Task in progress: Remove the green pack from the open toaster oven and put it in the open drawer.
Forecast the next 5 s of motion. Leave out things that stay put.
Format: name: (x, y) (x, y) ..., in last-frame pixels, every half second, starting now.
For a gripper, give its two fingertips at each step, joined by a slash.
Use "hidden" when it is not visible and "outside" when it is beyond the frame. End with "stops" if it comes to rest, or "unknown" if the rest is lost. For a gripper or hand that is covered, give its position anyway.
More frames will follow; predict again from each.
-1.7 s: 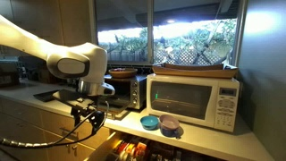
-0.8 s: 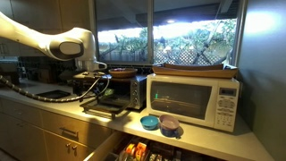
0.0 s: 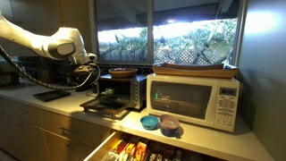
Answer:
green pack: (107, 93) (107, 93) (107, 93) (107, 93) (107, 93) (107, 93) hidden hidden hidden hidden (100, 99)
gripper: (95, 87)/(82, 88) (96, 87)/(82, 88) (96, 87)/(82, 88) (104, 87)/(91, 89) (107, 88)/(96, 89) (110, 89)/(100, 89) (113, 89)/(103, 90) (115, 89)/(105, 90) (115, 91)/(107, 92) (115, 92)/(107, 92) (109, 97)/(100, 96)

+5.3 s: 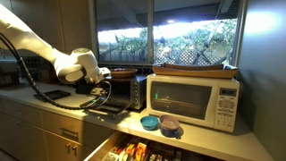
green pack: (95, 104) (100, 115) (104, 144) (106, 152) (108, 158) hidden hidden hidden hidden hidden hidden
gripper: (109, 99)/(100, 99) (115, 117)/(107, 114) (119, 151)/(114, 144) (119, 159)/(114, 150) outside/(118, 155) outside outside outside outside outside/(133, 159) outside/(129, 157)

